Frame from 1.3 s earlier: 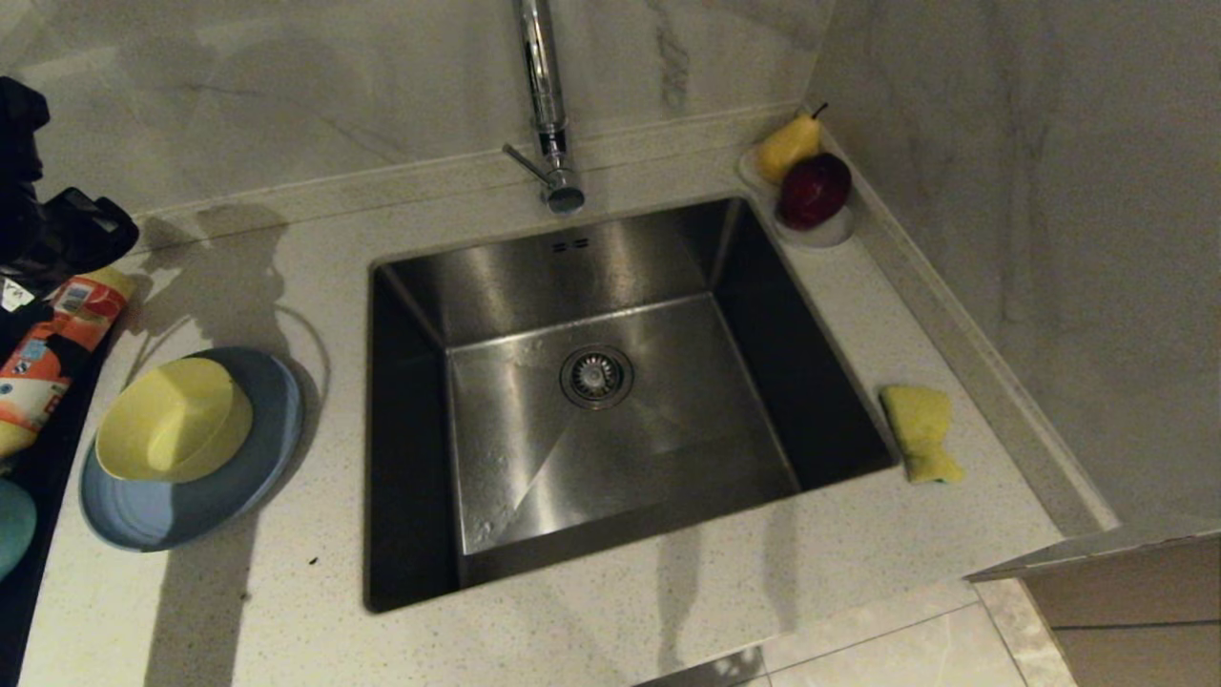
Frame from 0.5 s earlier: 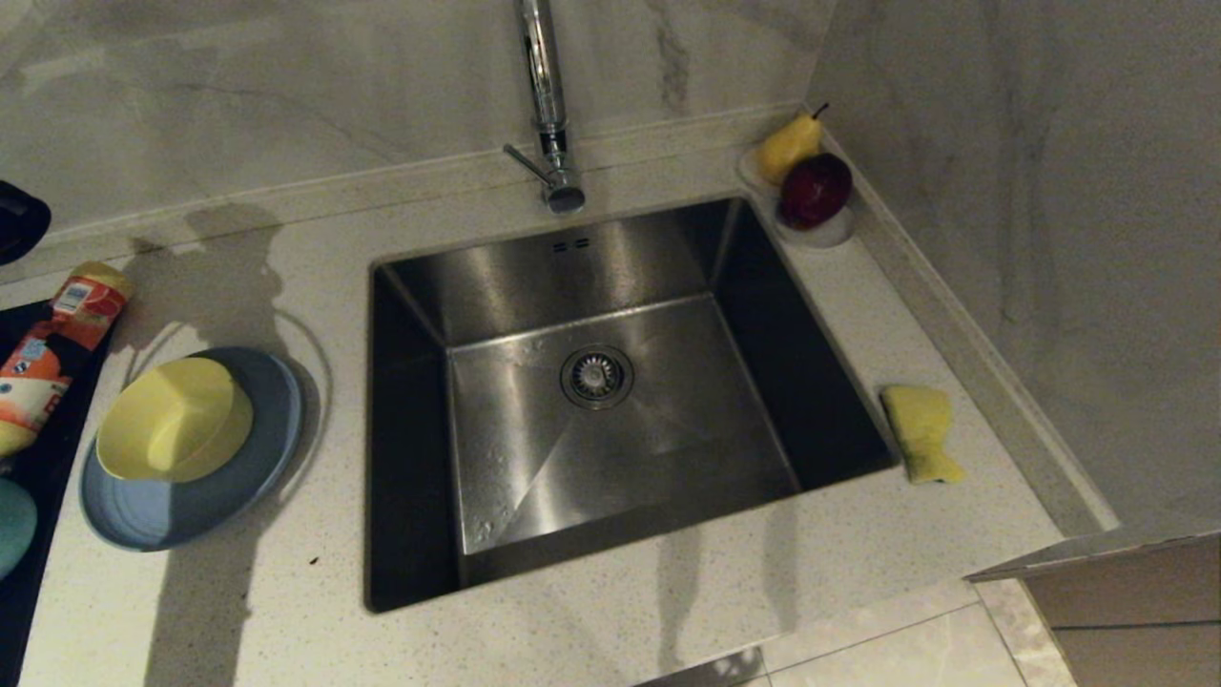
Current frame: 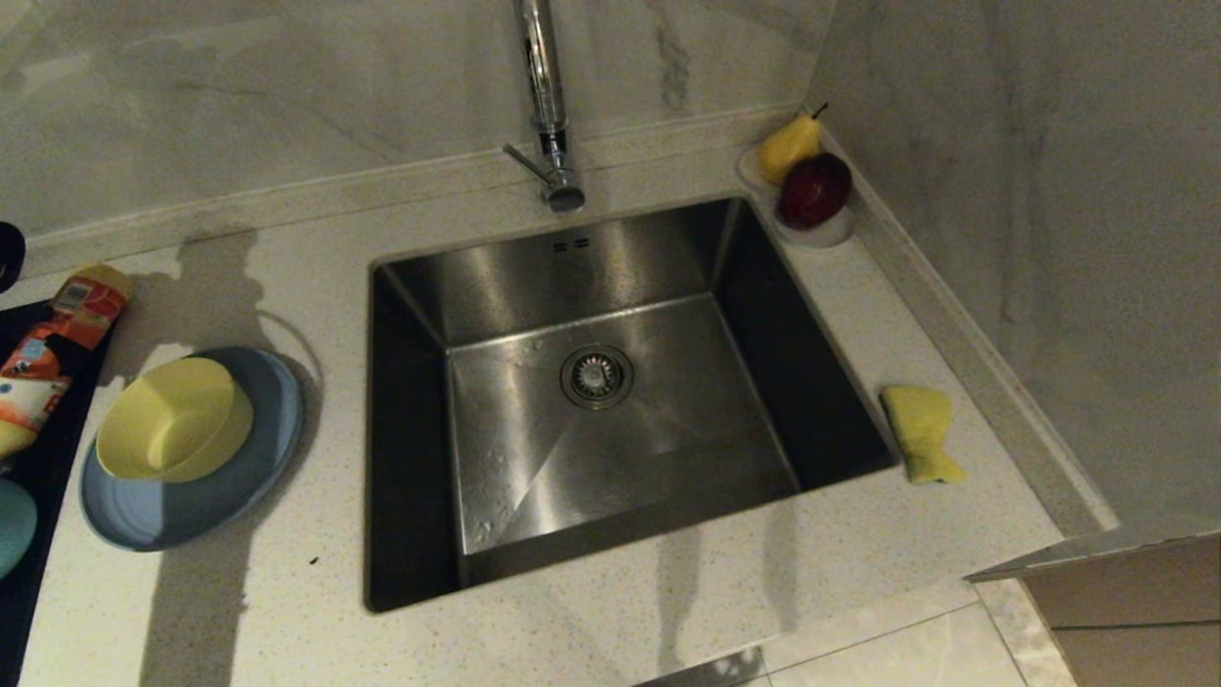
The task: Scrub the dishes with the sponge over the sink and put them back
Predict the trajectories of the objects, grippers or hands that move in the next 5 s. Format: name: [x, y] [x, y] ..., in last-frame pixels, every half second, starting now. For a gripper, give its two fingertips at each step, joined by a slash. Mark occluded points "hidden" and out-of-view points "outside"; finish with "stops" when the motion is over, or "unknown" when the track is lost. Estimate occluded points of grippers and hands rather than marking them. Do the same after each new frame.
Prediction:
orange and yellow dish soap bottle: [46, 365] [46, 365] [47, 365] [48, 365] [48, 365] [48, 365] [48, 365] [51, 366] [49, 350] [50, 323] [64, 315]
robot's left gripper: outside outside/[9, 252] outside/[21, 292] outside/[47, 368] outside/[70, 395] outside/[83, 414] outside/[89, 415] [3, 415]/[62, 416] [6, 377]/[64, 372] outside/[40, 333] outside/[38, 287]

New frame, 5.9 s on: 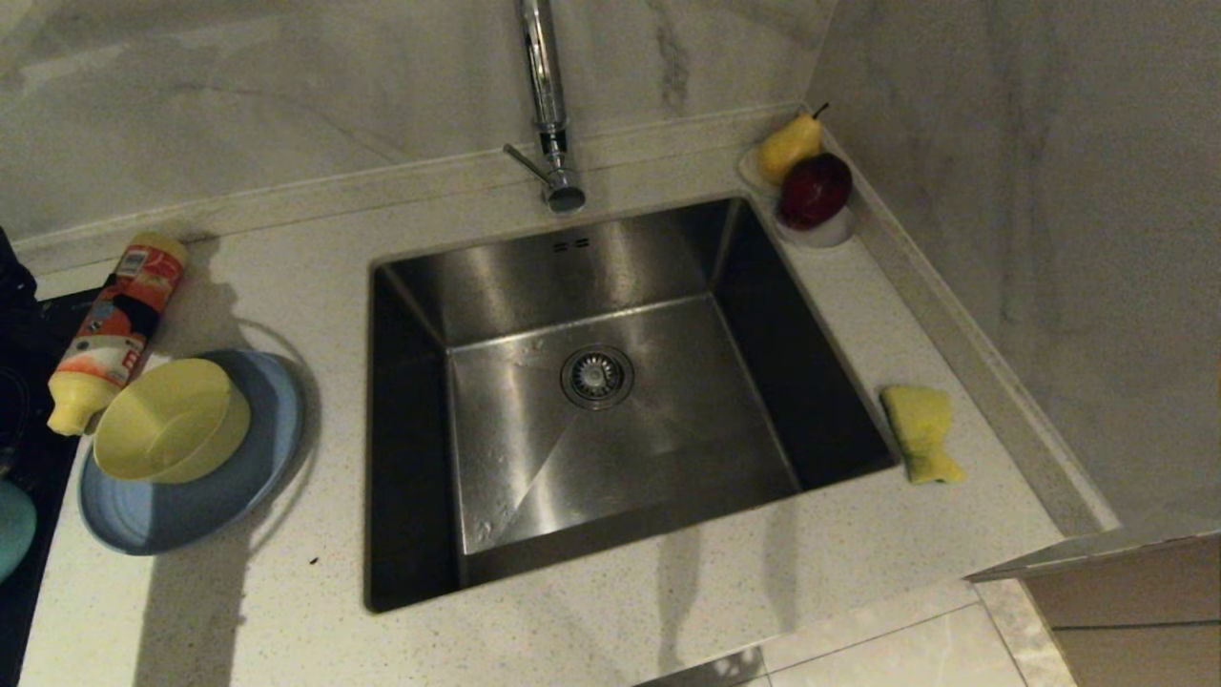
orange and yellow dish soap bottle: [118, 330] [118, 330] [118, 330] [119, 330] [120, 330] [120, 330] [120, 330] [124, 328] [130, 314] [145, 308] [147, 306]
robot's left gripper: [23, 306]/[24, 306] [15, 366]/[30, 362] outside/[72, 370] outside/[106, 386] [6, 423]/[122, 389] [14, 436]/[131, 401] [18, 440]/[135, 404] [49, 438]/[110, 419] [78, 423]/[80, 422] [56, 374]/[58, 374] [11, 355]/[81, 336]

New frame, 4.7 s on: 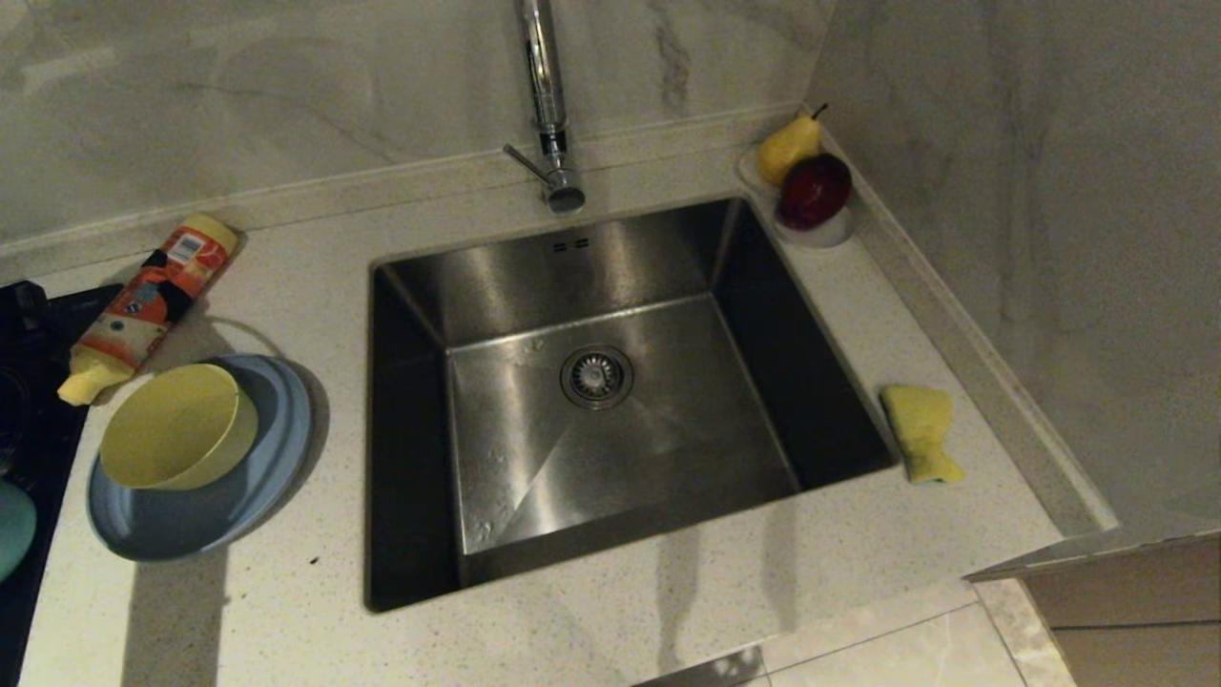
orange and yellow dish soap bottle: [151, 307] [145, 306] [142, 305] [141, 305] [141, 305] [140, 306] [129, 307] [112, 302] [120, 306] [129, 311] [136, 313]
robot's left gripper: [36, 361]/[60, 353] [4, 349]/[89, 331] [27, 333]/[125, 331] [54, 331]/[151, 329] [76, 339]/[168, 335] [94, 350]/[155, 346] [101, 356]/[145, 352] [76, 331]/[121, 318] [47, 300]/[93, 279] [55, 274]/[57, 271] [55, 282]/[56, 281]

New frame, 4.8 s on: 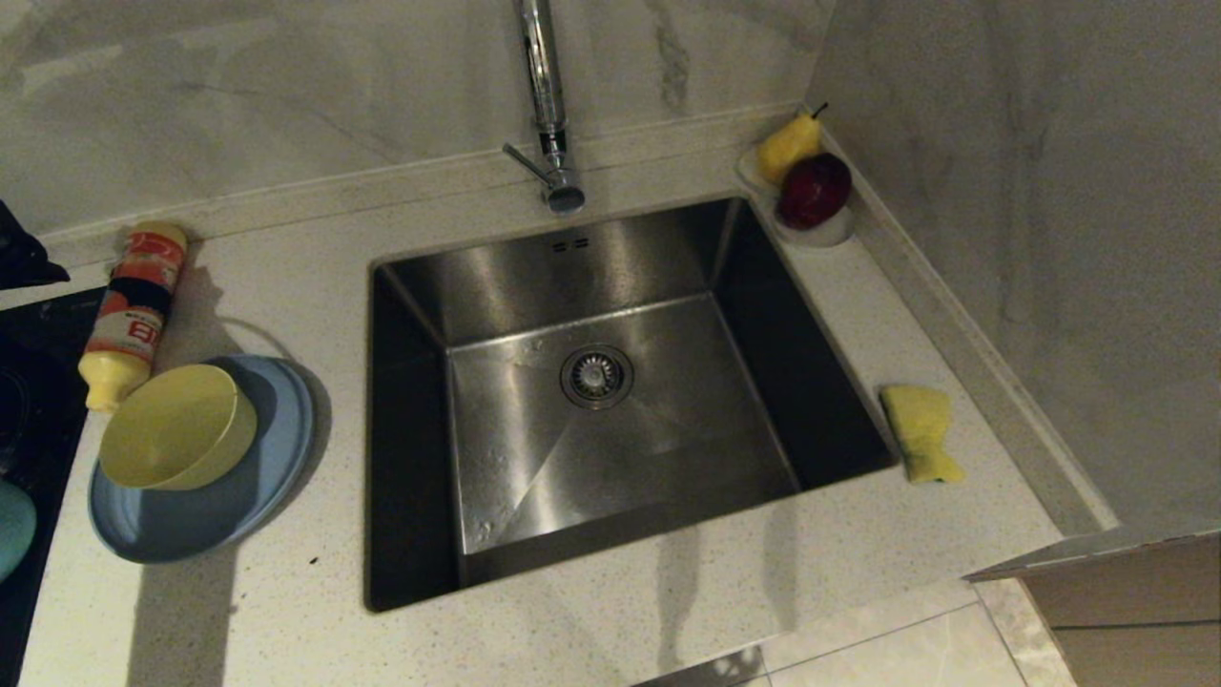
robot's left gripper: [55, 276]/[56, 275] [51, 310]/[53, 309] outside outside outside [33, 299]/[35, 298] [74, 297]/[75, 296] [64, 311]/[103, 299] [49, 351]/[134, 320] [60, 363]/[155, 322] [80, 365]/[172, 320]

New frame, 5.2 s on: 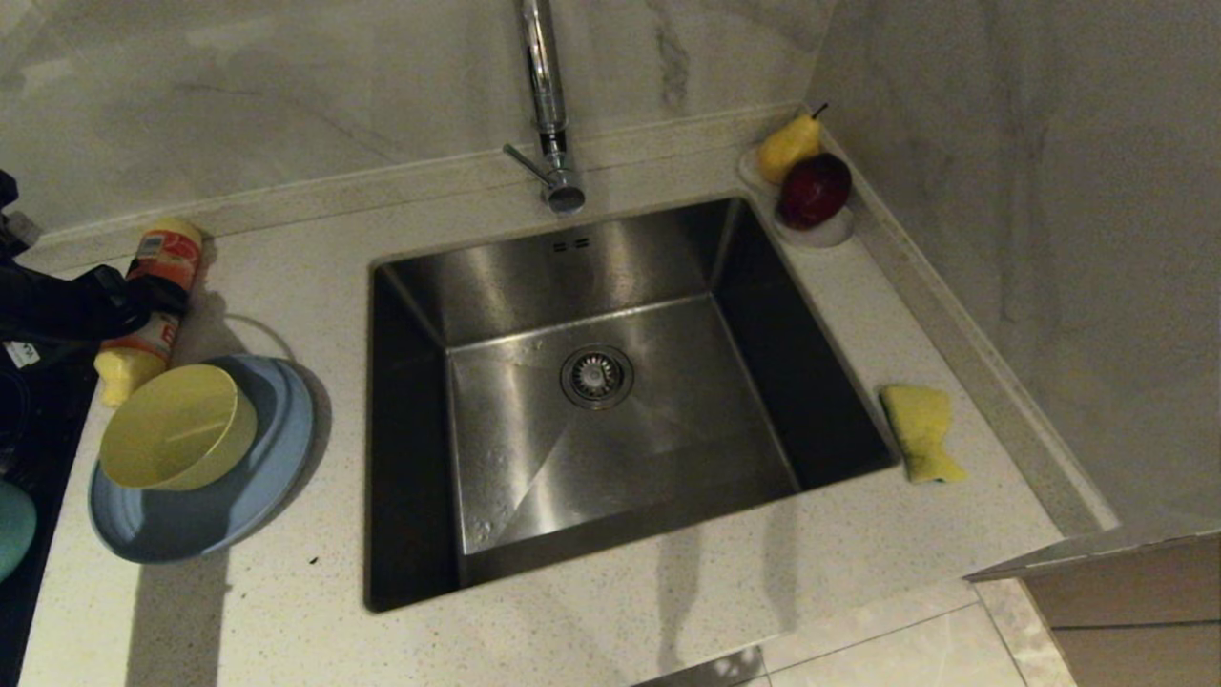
orange and yellow dish soap bottle: [151, 311] [151, 311] [145, 316] [140, 321] [134, 324] [89, 297] [42, 286] [26, 312] [10, 338] [6, 336] [17, 345]
robot's left gripper: [88, 358]/[177, 311] [91, 348]/[178, 300] [106, 355]/[186, 310] [133, 346]/[173, 324] [124, 347]/[166, 324] [78, 317]/[125, 294] [30, 308]/[81, 285] [5, 338]/[59, 306] outside/[45, 328] outside/[39, 316] [11, 381]/[54, 322]

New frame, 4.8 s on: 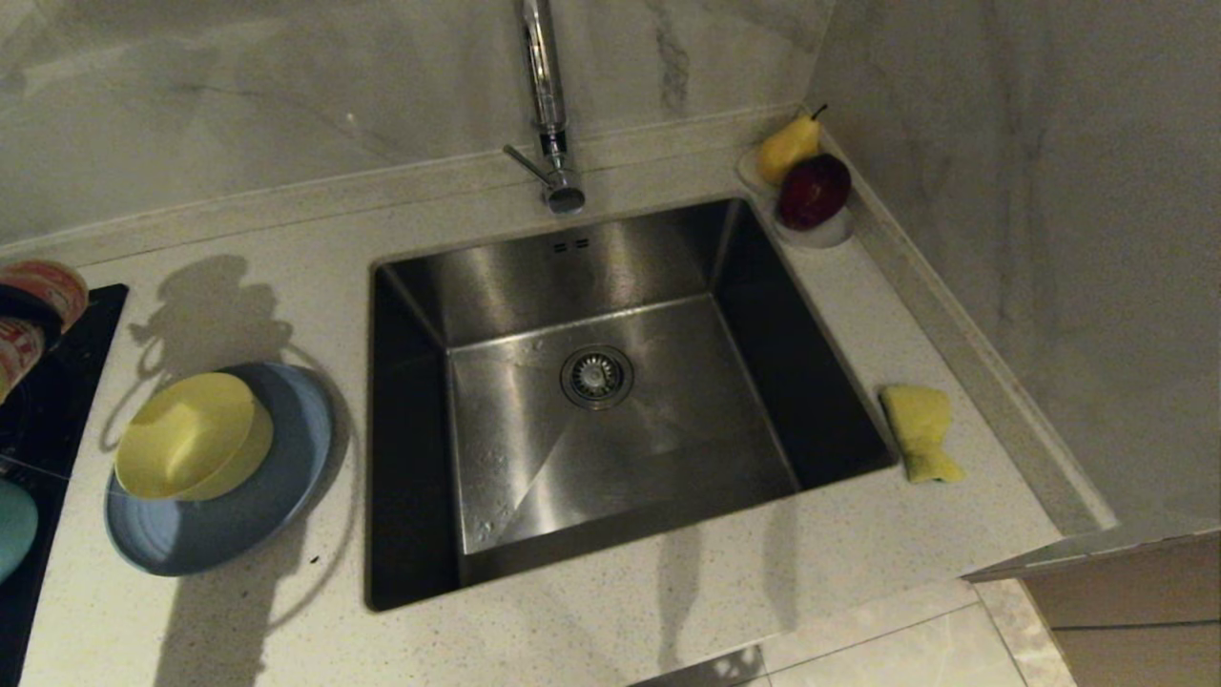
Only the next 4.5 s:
orange and yellow dish soap bottle: [10, 340] [29, 354] [58, 373] [99, 407] [128, 451] [139, 498] [139, 556] [141, 610] [161, 622] [180, 619]
robot's left gripper: [1, 379]/[48, 324] [31, 392]/[68, 328] [74, 427]/[108, 357] [122, 444]/[153, 368] [169, 511]/[208, 433] [175, 541]/[218, 461] [171, 589]/[221, 512] [168, 670]/[224, 588] [178, 682]/[235, 601] [198, 680]/[253, 602]

